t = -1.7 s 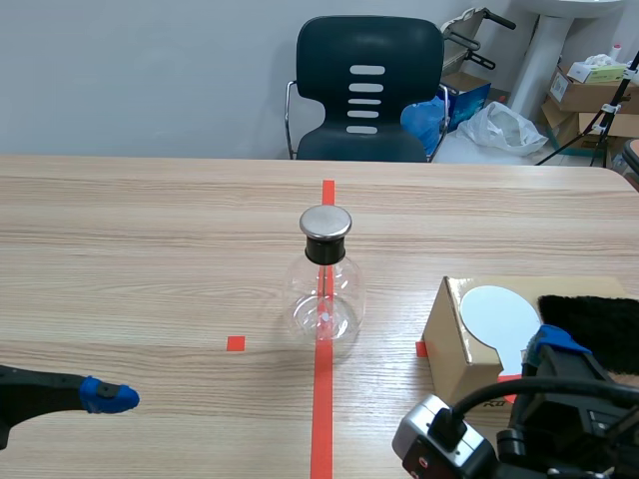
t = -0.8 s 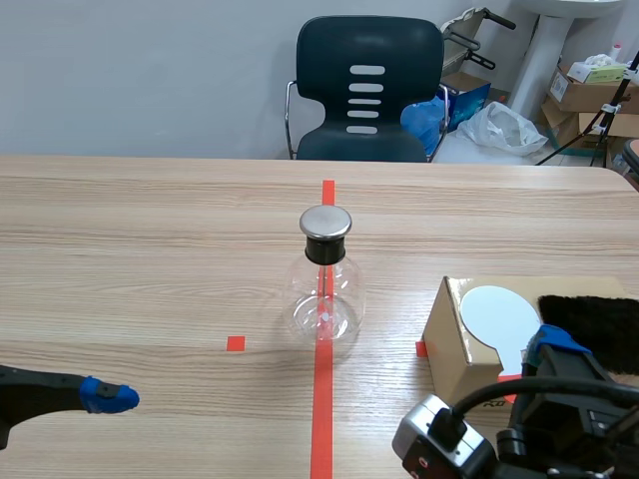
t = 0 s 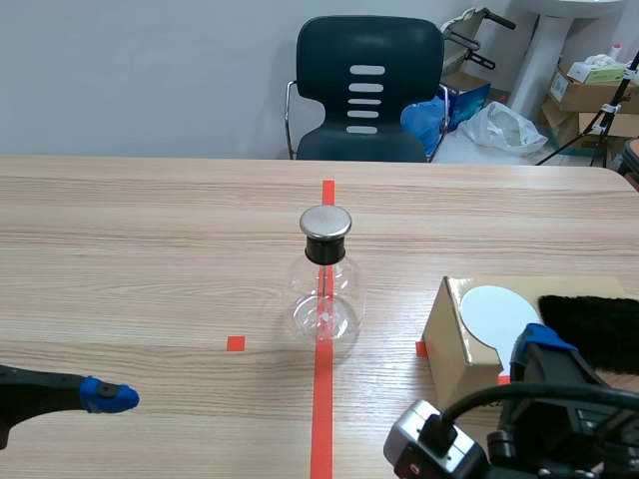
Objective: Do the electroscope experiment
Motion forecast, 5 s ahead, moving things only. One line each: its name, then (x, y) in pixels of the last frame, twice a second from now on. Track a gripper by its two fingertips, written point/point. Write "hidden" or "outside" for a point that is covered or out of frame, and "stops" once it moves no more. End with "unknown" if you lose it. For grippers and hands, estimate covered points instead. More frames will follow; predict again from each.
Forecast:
robot's right gripper: (528, 345)/(528, 345) (445, 343)/(445, 343) (427, 394)/(427, 394) (421, 454)/(433, 419) (422, 464)/(451, 387) (472, 446)/(504, 371) (497, 438)/(533, 362) (486, 435)/(525, 358) (490, 428)/(521, 367) (506, 408)/(523, 375) (513, 391)/(514, 390)

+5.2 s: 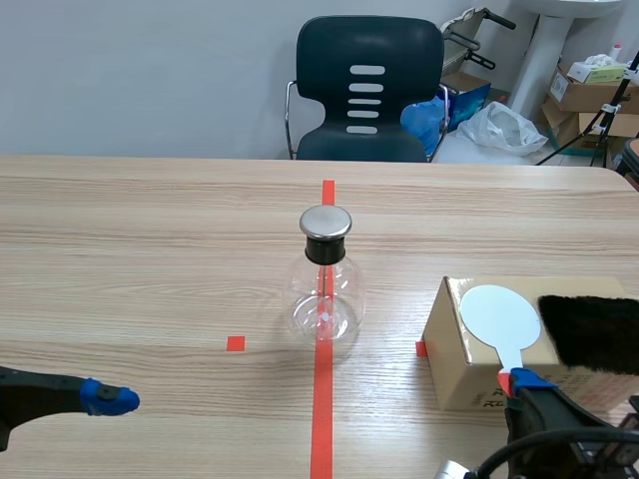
white paddle with red-taped handle: (503, 336) (503, 336) (503, 336) (503, 336) (504, 335) (505, 332) (506, 329) (495, 295) (477, 239) (464, 217) (455, 217)
robot's left gripper: (133, 411)/outside (133, 411)/outside (133, 411)/outside (133, 411)/outside (133, 412)/outside (133, 412)/outside (176, 406)/(176, 406) (250, 381)/(250, 381) (275, 338)/(275, 338) (284, 311)/(284, 311) (289, 309)/(289, 309)
robot's right gripper: (513, 391)/(514, 390) (513, 391)/(514, 390) (513, 391)/(514, 390) (513, 391)/(514, 390) (513, 391)/(514, 390) (513, 391)/(514, 390) (513, 392)/(514, 390) (526, 320)/(527, 319) (502, 257)/(503, 255) (455, 254)/(456, 252) (448, 251)/(448, 250)

